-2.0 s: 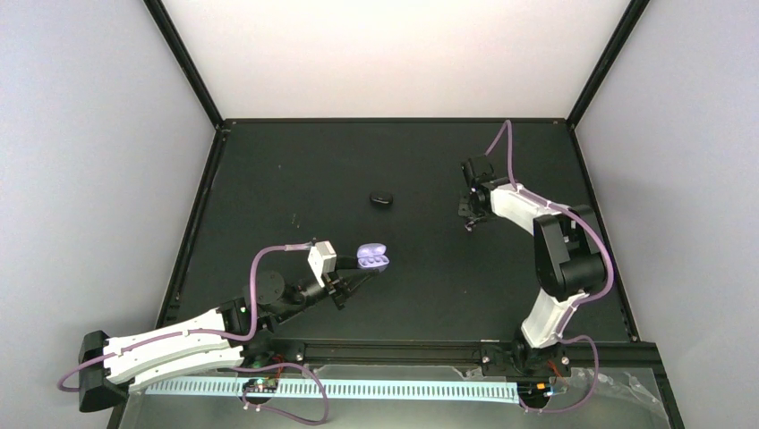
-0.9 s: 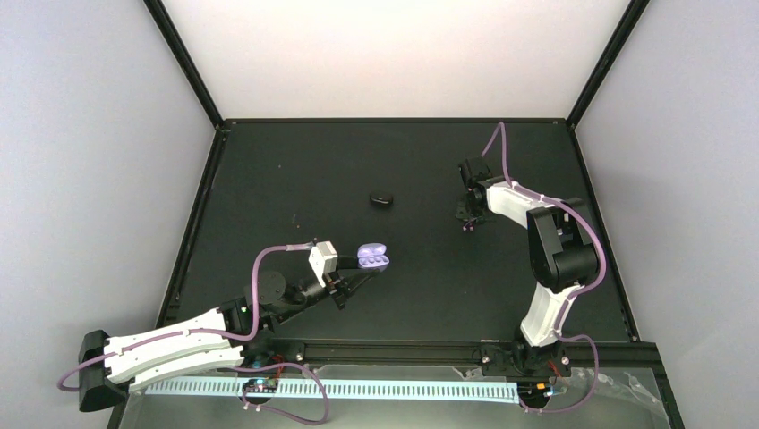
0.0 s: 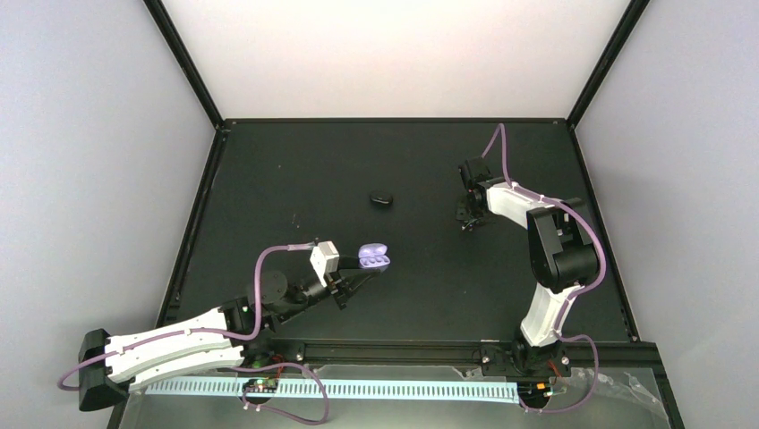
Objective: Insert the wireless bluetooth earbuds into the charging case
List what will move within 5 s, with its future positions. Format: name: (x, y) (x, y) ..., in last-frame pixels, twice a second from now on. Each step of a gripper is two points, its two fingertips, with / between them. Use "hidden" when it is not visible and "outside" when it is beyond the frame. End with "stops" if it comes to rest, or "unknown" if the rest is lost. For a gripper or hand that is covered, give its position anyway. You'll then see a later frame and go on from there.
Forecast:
lavender charging case: (374, 256) (374, 256) (375, 244) (379, 229) (389, 215) stops
purple earbud: (467, 226) (467, 226) (447, 203) (424, 189) (412, 199) (403, 206) stops
left gripper: (375, 257)/(382, 271) (375, 257)/(382, 271) (375, 246)/(384, 260) (378, 233)/(388, 247) (386, 220)/(396, 235) (391, 219)/(402, 233) stops
right gripper: (461, 224)/(471, 226) (461, 224)/(471, 226) (445, 200)/(450, 206) (425, 184)/(427, 193) (413, 195)/(414, 203) (404, 201)/(405, 209) stops

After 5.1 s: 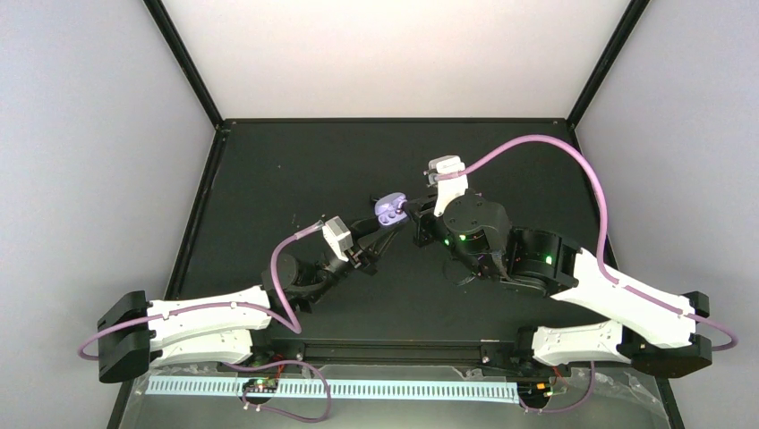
lavender charging case: (391, 210) (391, 209) (391, 209) (387, 210) (375, 222) (365, 244) (366, 255) stops
purple earbud: (401, 207) (406, 205) (407, 202) (403, 202) (393, 215) (387, 239) (388, 252) stops
left gripper: (389, 214)/(400, 229) (389, 214)/(400, 228) (389, 213)/(400, 228) (386, 215)/(396, 228) (377, 226)/(385, 240) (372, 246)/(376, 262) (374, 255)/(376, 273) stops
right gripper: (402, 203)/(403, 211) (408, 202)/(408, 209) (408, 201)/(408, 208) (423, 197)/(414, 206) (437, 204)/(421, 223) (412, 226)/(410, 255) (400, 230)/(401, 255) (393, 237)/(397, 256) (388, 243)/(392, 257) stops

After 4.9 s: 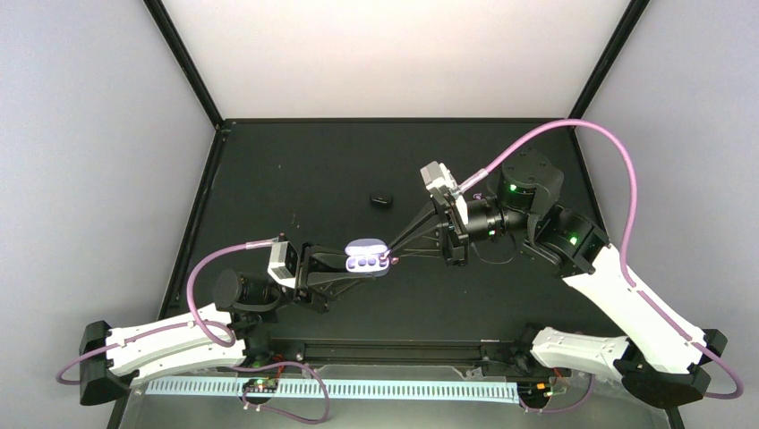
lavender charging case: (366, 257) (372, 258) (393, 274) (395, 276) (395, 276) (395, 276) (394, 275) (393, 275) (396, 273) (389, 275) (381, 272)
purple earbud: (390, 257) (398, 251) (395, 276) (400, 275) (402, 276) (403, 277) (401, 278) (400, 280) (403, 279) (396, 281) (389, 277)
left gripper: (375, 257)/(376, 276) (379, 258)/(381, 277) (397, 274)/(397, 291) (398, 276)/(398, 294) (398, 276)/(398, 294) (398, 276)/(398, 294) (397, 275)/(397, 293) (396, 275)/(396, 292) (400, 273)/(401, 289) (393, 276)/(394, 293) (384, 273)/(387, 290)
right gripper: (387, 249)/(389, 255) (394, 245)/(396, 250) (393, 271)/(396, 276) (400, 270)/(402, 275) (402, 270)/(404, 275) (403, 271)/(405, 276) (402, 274)/(404, 278) (401, 269)/(402, 285) (449, 221)/(440, 250) (471, 198)/(481, 224) (472, 174)/(480, 192)

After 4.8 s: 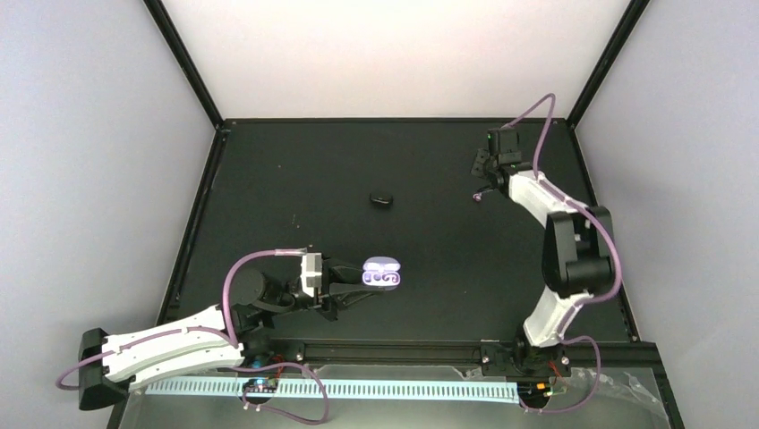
lavender charging case: (381, 273) (381, 271) (381, 270) (382, 273) (382, 275) (382, 275) (383, 275) (382, 274) (379, 271) (382, 243) (379, 221)
purple earbud: (389, 277) (389, 276) (389, 275) (389, 279) (389, 280) (390, 281) (390, 281) (389, 280) (387, 277) (391, 246) (389, 224)
purple earbud: (477, 197) (477, 197) (477, 197) (477, 197) (477, 198) (477, 198) (477, 198) hidden hidden (449, 173) (407, 189)
left gripper: (384, 274)/(387, 290) (384, 272)/(387, 289) (384, 271)/(387, 288) (385, 274)/(388, 291) (385, 276)/(388, 292) (385, 276)/(388, 293) (386, 276)/(388, 293) (385, 275)/(388, 291) (383, 272)/(385, 289) (384, 245)/(390, 261) (379, 225)/(387, 239)
right gripper: (473, 173)/(480, 192) (471, 177)/(479, 191) (468, 184)/(480, 195) (467, 189)/(481, 197) (466, 190)/(482, 198) (469, 192)/(481, 197) (472, 194)/(480, 197) (469, 188)/(476, 191) (463, 176)/(467, 181) (447, 174)/(446, 179) (406, 189)/(405, 195)

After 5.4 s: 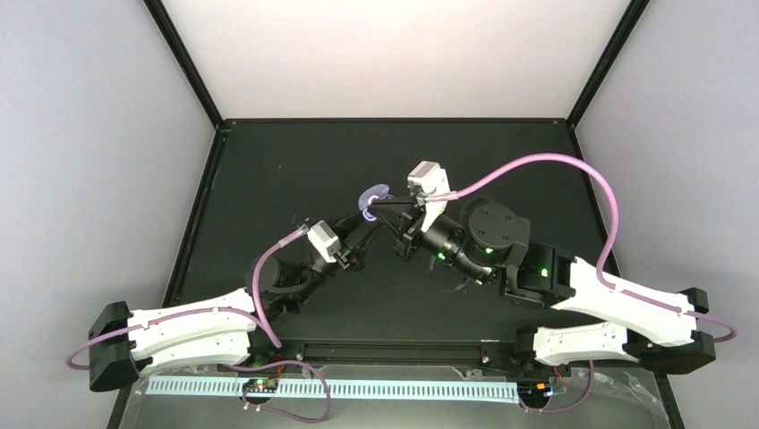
lavender charging case: (377, 201) (375, 199) (374, 198) (373, 198) (372, 198) (372, 198) (372, 198) (371, 199) (371, 214) (378, 239) (382, 248)
purple earbud: (387, 204) (385, 202) (384, 201) (382, 200) (381, 200) (382, 200) (382, 200) (381, 201) (381, 216) (387, 243) (390, 252)
purple earbud: (370, 204) (369, 202) (366, 201) (364, 202) (364, 203) (366, 202) (366, 200) (366, 200) (366, 213) (372, 237) (375, 244)
left gripper: (374, 207)/(384, 219) (372, 205)/(382, 217) (371, 204)/(381, 216) (369, 204)/(380, 216) (368, 204)/(379, 216) (369, 204)/(379, 216) (369, 204)/(379, 216) (368, 204)/(380, 217) (372, 217)/(382, 231) (380, 241)/(387, 256) (384, 249)/(389, 264)
right gripper: (370, 203)/(369, 209) (367, 202)/(366, 208) (365, 202)/(363, 208) (363, 203)/(360, 209) (363, 203)/(360, 209) (367, 202)/(361, 211) (372, 199)/(361, 212) (382, 194)/(368, 207) (393, 199)/(383, 212) (387, 225)/(383, 237) (377, 239)/(376, 246)

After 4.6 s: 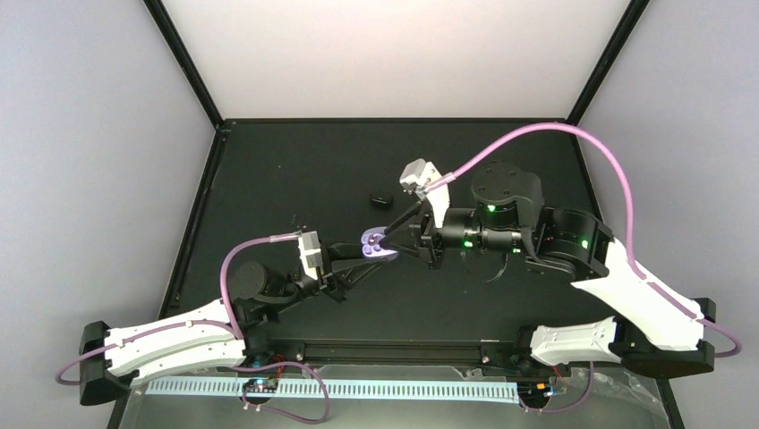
lavender charging case: (379, 244) (382, 248) (380, 248) (379, 249) (380, 250) (383, 254) (385, 257) (385, 258) (384, 259) stops
purple earbud: (388, 249) (390, 252) (388, 252) (388, 253) (389, 255) (391, 259) (392, 263) (392, 264) (391, 265) stops
purple earbud: (374, 242) (374, 244) (371, 246) (371, 250) (372, 253) (374, 258) (376, 262) (375, 263) (374, 264) stops
left gripper: (382, 247)/(388, 262) (384, 249)/(389, 264) (382, 249)/(387, 264) (382, 250)/(387, 265) (383, 251)/(388, 266) (386, 255)/(390, 270) (387, 259)/(391, 274) (387, 260)/(390, 276) (386, 260)/(389, 277) stops
right gripper: (384, 232)/(381, 244) (377, 240)/(376, 247) (378, 240)/(377, 247) (376, 242)/(375, 247) (377, 243)/(376, 248) (373, 248)/(372, 254) (373, 252)/(372, 258) (374, 253)/(373, 259) (373, 254)/(372, 260) (370, 255)/(369, 261) (368, 257)/(366, 263)

